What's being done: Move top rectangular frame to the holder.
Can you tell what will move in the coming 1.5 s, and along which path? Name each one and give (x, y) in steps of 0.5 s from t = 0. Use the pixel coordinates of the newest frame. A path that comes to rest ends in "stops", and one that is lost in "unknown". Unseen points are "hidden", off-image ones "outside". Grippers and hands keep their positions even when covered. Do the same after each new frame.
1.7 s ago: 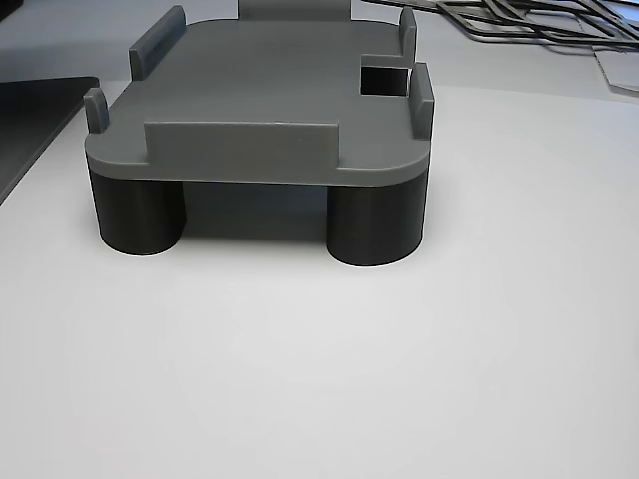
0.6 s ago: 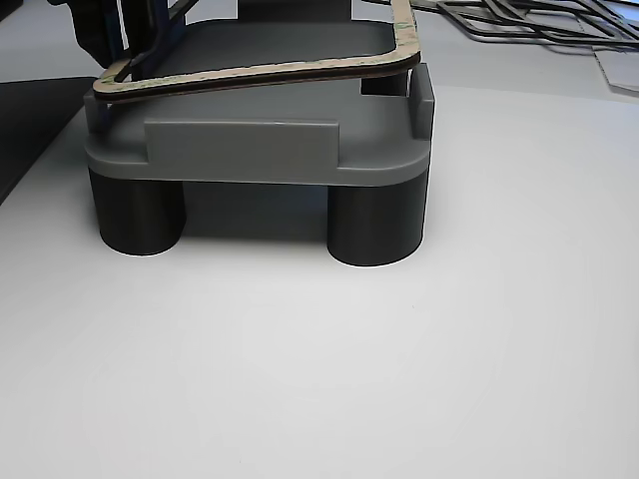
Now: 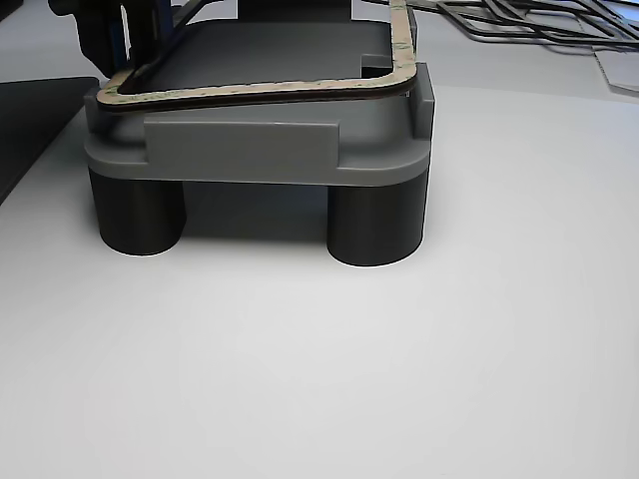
black rectangular frame with beige tape: (273, 36) (274, 51) (275, 65) (276, 74)

